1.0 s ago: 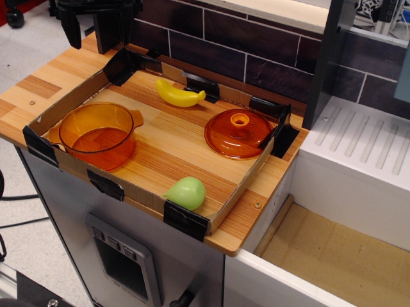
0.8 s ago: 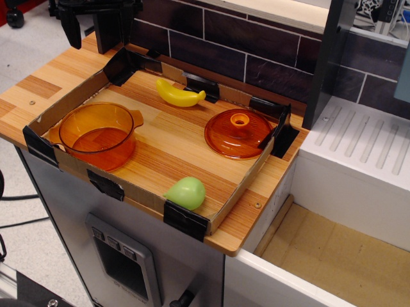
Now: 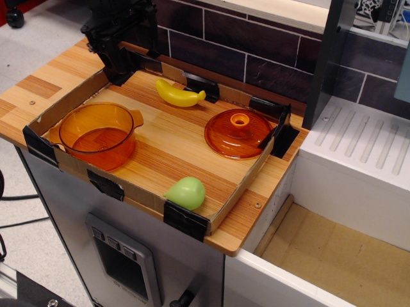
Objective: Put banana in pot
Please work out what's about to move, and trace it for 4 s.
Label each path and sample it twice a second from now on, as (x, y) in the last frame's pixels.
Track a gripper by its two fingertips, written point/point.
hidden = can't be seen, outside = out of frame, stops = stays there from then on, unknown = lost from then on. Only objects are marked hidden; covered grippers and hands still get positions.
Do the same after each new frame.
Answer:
yellow toy banana: (179, 95) (179, 95) (179, 95) (179, 96) (175, 98) (160, 69) (130, 55) (113, 98) (97, 140)
black robot gripper: (121, 72)/(154, 51) (152, 82)/(174, 58) (172, 102)/(191, 77) (174, 118)/(191, 92) (180, 118)/(188, 100) (166, 87)/(174, 71) (133, 75)/(144, 58) (105, 106)/(128, 85) (78, 138)/(112, 113)

